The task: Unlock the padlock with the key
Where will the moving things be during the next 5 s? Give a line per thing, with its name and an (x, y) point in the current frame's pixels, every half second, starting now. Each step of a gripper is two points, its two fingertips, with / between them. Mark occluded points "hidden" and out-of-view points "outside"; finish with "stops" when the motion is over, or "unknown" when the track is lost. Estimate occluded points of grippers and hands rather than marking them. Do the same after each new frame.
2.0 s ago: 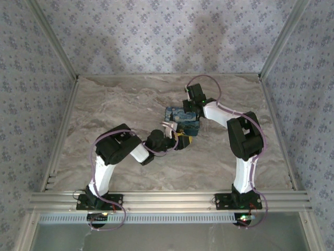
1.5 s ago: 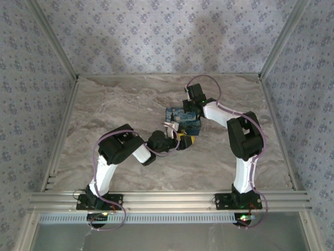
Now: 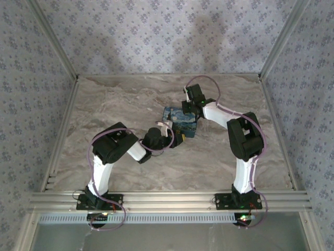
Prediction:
robot's left gripper: (181, 136)/(184, 136) (179, 135)/(183, 135) (180, 135)/(184, 135) (181, 133)/(185, 133) (181, 132)/(186, 132) (179, 133)/(183, 132) (176, 134)/(178, 133) (174, 134)/(177, 133) stops
robot's right gripper: (188, 105)/(188, 105) (195, 105)/(195, 105) (205, 115)/(206, 115) (200, 115)/(200, 115) (199, 114)/(199, 114) (197, 116)/(198, 116) (196, 117)/(196, 117) (196, 118)/(196, 118) (196, 117)/(196, 117) (200, 113)/(201, 113) (205, 121)/(205, 121)

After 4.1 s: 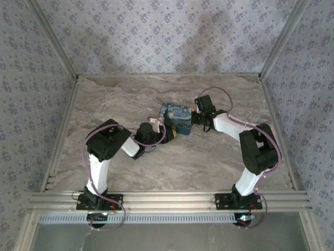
blue Starry Night tin box: (176, 119) (177, 120) (180, 120) (183, 118) (185, 116) (186, 115) stops
small silver key: hidden hidden hidden (201, 129) (201, 130) (202, 131) (197, 133) (196, 131) (195, 130) (195, 131) (193, 132)
robot's left gripper: (175, 134)/(175, 134) (174, 135)/(174, 135) (177, 135)/(178, 134) (183, 132)/(184, 131) (184, 127)/(185, 127) (185, 126)/(185, 125) stops
robot's right gripper: (196, 117)/(196, 117) (202, 113)/(202, 113) (205, 124)/(206, 124) (204, 130)/(204, 130) (205, 133)/(205, 133) (204, 134)/(204, 134) (199, 135)/(200, 135) (198, 134)/(199, 134) (197, 129)/(197, 129) (196, 132)/(196, 132) (193, 134)/(193, 134)

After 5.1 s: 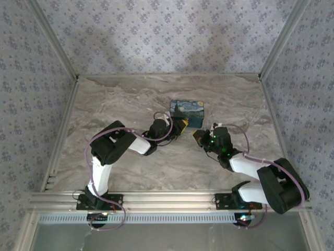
small silver key: (193, 133) (190, 130) (190, 129) (189, 129) (189, 129) (189, 129) (189, 128) (188, 128) stops
robot's right gripper: (193, 133)/(193, 134) (192, 131)/(192, 131) (191, 131)/(191, 131) (190, 131)/(190, 131) stops

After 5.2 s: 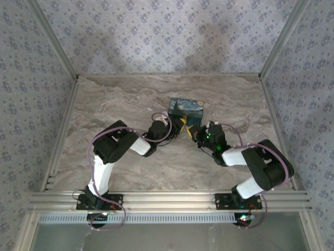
small blue padlock: (185, 122) (185, 122) (184, 123) (184, 123) (184, 124) (187, 128) stops
small silver key: (187, 127) (186, 127) (186, 127) (185, 127) (185, 128) (189, 130) (190, 130) (189, 132) (188, 134) stops
robot's left gripper: (185, 123)/(185, 122) (185, 123)/(185, 122) (185, 123)/(185, 122) (184, 124)/(185, 123) (184, 125)/(184, 125) (188, 128)/(188, 128) stops
robot's right gripper: (188, 128)/(188, 128) (187, 128)/(187, 128) (187, 128)/(187, 128) (186, 127)/(186, 128) (185, 129)/(186, 130) (190, 128)/(191, 132) (191, 130)/(192, 133) (189, 132)/(190, 134) stops

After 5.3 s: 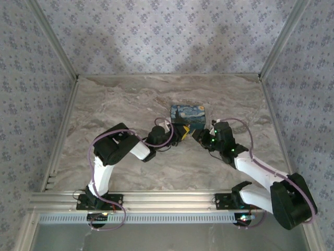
small blue padlock: (188, 129) (188, 129) hidden hidden hidden hidden hidden hidden (184, 129) (182, 132) (181, 137)
small silver key: (189, 135) hidden hidden hidden hidden hidden hidden hidden hidden hidden (180, 143)
robot's left gripper: (188, 130)/(188, 130) (188, 131)/(188, 130) (187, 130)/(188, 130) (186, 131)/(186, 130) (186, 127)/(187, 126) (186, 127)/(186, 126) (186, 126)/(186, 126) (186, 126)/(186, 125) (185, 127)/(185, 126) (181, 135)/(182, 134) (173, 143)/(175, 140)
robot's right gripper: (192, 134)/(195, 136) (188, 136)/(193, 137) (185, 137)/(191, 135) (184, 137)/(191, 135) (184, 139)/(191, 136) (184, 136)/(190, 133) (185, 135)/(190, 132) (187, 133)/(187, 133) (184, 135)/(189, 132) (188, 140)/(194, 138) (187, 141)/(193, 139)

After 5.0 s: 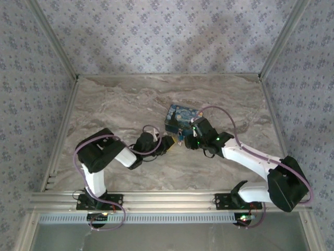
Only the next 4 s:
robot's left gripper: (173, 143)/(175, 140) (161, 123)/(166, 120) (160, 116)/(167, 113) (168, 119)/(174, 116) stops
robot's right gripper: (187, 141)/(193, 139) (183, 146)/(191, 143) (181, 144)/(189, 142) (182, 143)/(190, 141) (180, 141)/(188, 139) (181, 143)/(188, 141) (182, 143)/(186, 142) (185, 144)/(187, 144) (185, 144)/(186, 144)

